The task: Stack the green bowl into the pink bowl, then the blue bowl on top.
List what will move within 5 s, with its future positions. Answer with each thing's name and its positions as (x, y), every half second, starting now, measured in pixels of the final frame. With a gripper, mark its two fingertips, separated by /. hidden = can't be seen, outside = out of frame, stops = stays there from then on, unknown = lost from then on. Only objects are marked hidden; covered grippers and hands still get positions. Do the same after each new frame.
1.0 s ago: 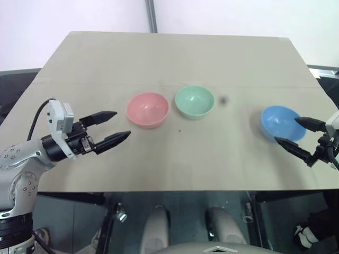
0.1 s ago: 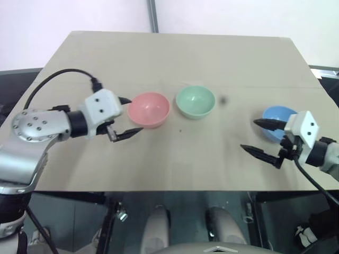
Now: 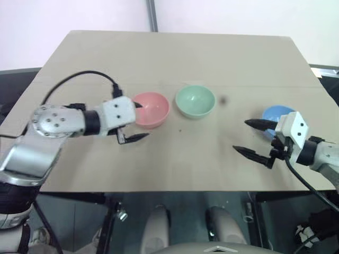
pink bowl: (149, 110) (147, 110) (155, 127) (177, 123) (178, 123) (176, 124) (173, 124) stops
green bowl: (196, 102) (196, 102) (196, 102) (200, 99) (199, 98) (199, 98) (199, 98) (198, 97) (183, 98) (164, 129) (174, 122)
left gripper: (143, 106)/(149, 134) (145, 121)/(146, 130) (148, 141)/(151, 149) (169, 132)/(170, 139) (174, 125)/(172, 141) (159, 107)/(169, 134) (142, 117)/(158, 140) (135, 116)/(153, 140) (123, 113)/(141, 134) (115, 117)/(132, 138) (137, 109)/(152, 132)
right gripper: (244, 122)/(232, 146) (240, 126)/(227, 150) (248, 130)/(234, 154) (252, 133)/(235, 157) (252, 125)/(235, 148) (235, 110)/(224, 133) (207, 101)/(206, 125) (202, 106)/(203, 113) (189, 117)/(187, 124) (181, 114)/(182, 138) (259, 109)/(247, 123)

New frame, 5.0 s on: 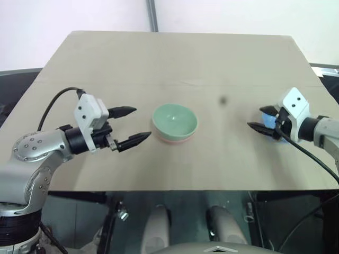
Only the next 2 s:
blue bowl: (284, 124) (286, 120) (212, 108) (179, 116) (178, 120)
left gripper: (137, 109)/(152, 132) (140, 108)/(154, 132) (121, 117)/(138, 139) (114, 119)/(133, 140) (113, 114)/(133, 135)
right gripper: (259, 109)/(247, 123) (269, 125)/(261, 130) (208, 119)/(198, 127) (185, 115)/(178, 129) (198, 108)/(193, 126)

